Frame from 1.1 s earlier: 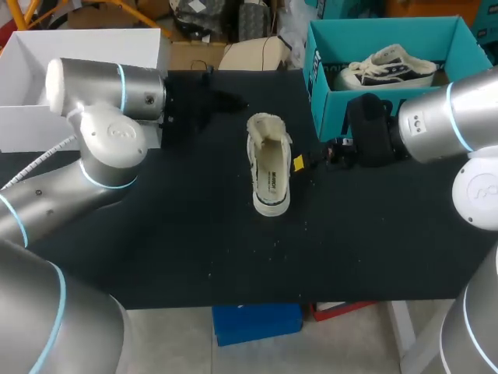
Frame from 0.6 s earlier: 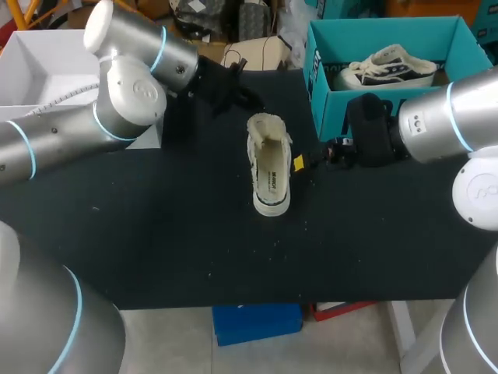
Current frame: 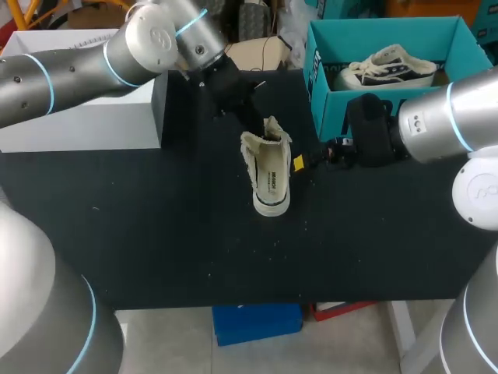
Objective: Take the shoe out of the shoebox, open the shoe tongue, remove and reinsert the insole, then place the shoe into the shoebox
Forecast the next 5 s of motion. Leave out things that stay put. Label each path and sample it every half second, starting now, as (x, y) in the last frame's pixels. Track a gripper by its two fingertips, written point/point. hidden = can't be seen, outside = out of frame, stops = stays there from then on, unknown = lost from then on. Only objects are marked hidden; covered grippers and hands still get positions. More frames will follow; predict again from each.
white canvas shoe: (270, 166) (270, 166) (270, 166) (270, 166) (270, 166) (270, 166) (270, 166) (270, 166) (270, 165) (263, 144) (227, 68)
robot's left gripper: (265, 137)/(265, 137) (272, 148)/(272, 148) (262, 130)/(262, 130) (262, 142)/(262, 142) (264, 152)/(264, 152) (254, 143)/(241, 146) (256, 154)/(243, 155) (257, 167)/(243, 170) (255, 171)/(254, 171) (255, 150)/(254, 150) (221, 67)/(220, 68)

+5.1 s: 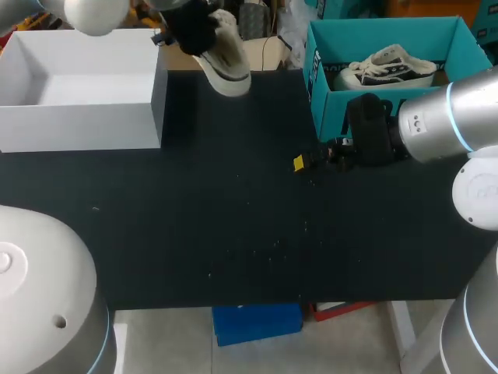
white canvas shoe: (220, 52) (142, 36) (63, 20) (61, 51) (60, 77) (66, 83) (67, 86) (60, 83) (66, 88) (76, 102) (76, 102)
robot's left gripper: (204, 53)/(203, 54) (99, 15)/(98, 16) (47, 22)/(47, 24) (50, 59)/(49, 60) (60, 89)/(60, 90) (69, 98)/(68, 99) (67, 98)/(67, 99) (56, 90)/(56, 91) (63, 90)/(62, 91) (72, 78)/(66, 96) (84, 56)/(71, 87)

